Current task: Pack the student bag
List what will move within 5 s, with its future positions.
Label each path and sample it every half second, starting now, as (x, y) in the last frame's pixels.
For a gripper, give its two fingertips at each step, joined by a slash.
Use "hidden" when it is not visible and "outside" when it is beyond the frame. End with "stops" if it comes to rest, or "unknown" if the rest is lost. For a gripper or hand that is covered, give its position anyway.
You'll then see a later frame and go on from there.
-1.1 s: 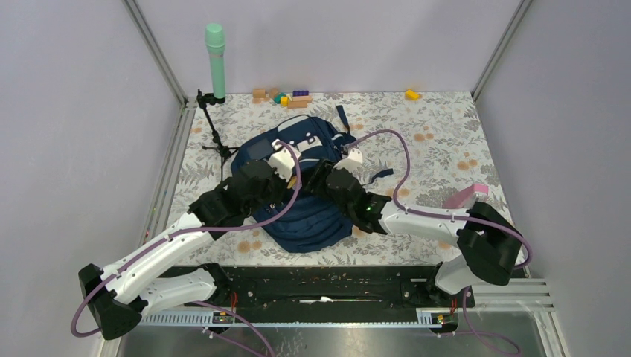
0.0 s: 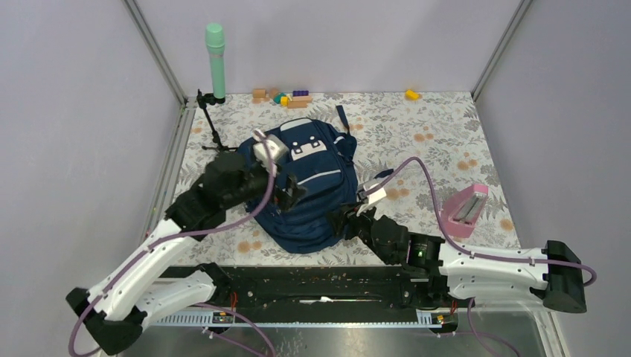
robot's left gripper: (284, 168)/(307, 189) (245, 168)/(272, 169) (241, 166)/(269, 167) (237, 165)/(265, 166) (237, 165)/(265, 165) (239, 164)/(267, 165) (240, 164)/(267, 165) (250, 166)/(276, 171) (299, 190)/(319, 210) (313, 187)/(329, 211) (324, 196)/(324, 197)
robot's right gripper: (324, 212)/(340, 205) (288, 215)/(303, 208) (274, 231)/(288, 223) (280, 223)/(292, 216) (282, 221)/(286, 218) (287, 222)/(288, 222) (306, 215)/(307, 214) (326, 205)/(327, 205) (344, 196)/(345, 196) (344, 198)/(345, 198) (349, 195)/(350, 195)

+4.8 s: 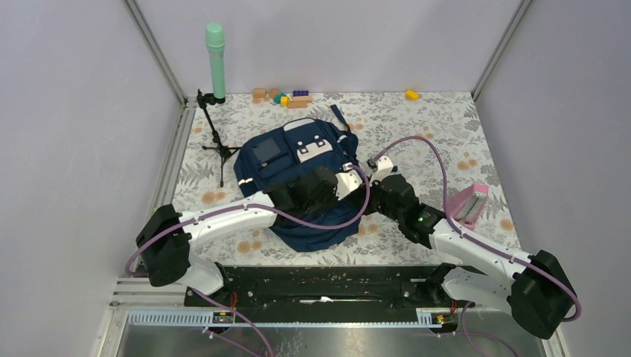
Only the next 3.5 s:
navy blue backpack: (300, 183) (299, 186) (294, 189) (291, 191) (298, 181) (306, 169) stops
robot's left gripper: (326, 196)/(326, 197) (313, 200)/(314, 201) (306, 205)/(306, 206) (303, 205)/(303, 206) (324, 193)/(324, 193) (332, 149)/(354, 162) (287, 136)/(316, 144) (195, 152)/(230, 151)
robot's right gripper: (349, 196)/(350, 196) (350, 192)/(350, 192) (342, 186)/(342, 185) (336, 183)/(337, 182) (365, 170)/(388, 163) (384, 182)/(410, 180) (394, 179)/(422, 178) (429, 166)/(463, 165)

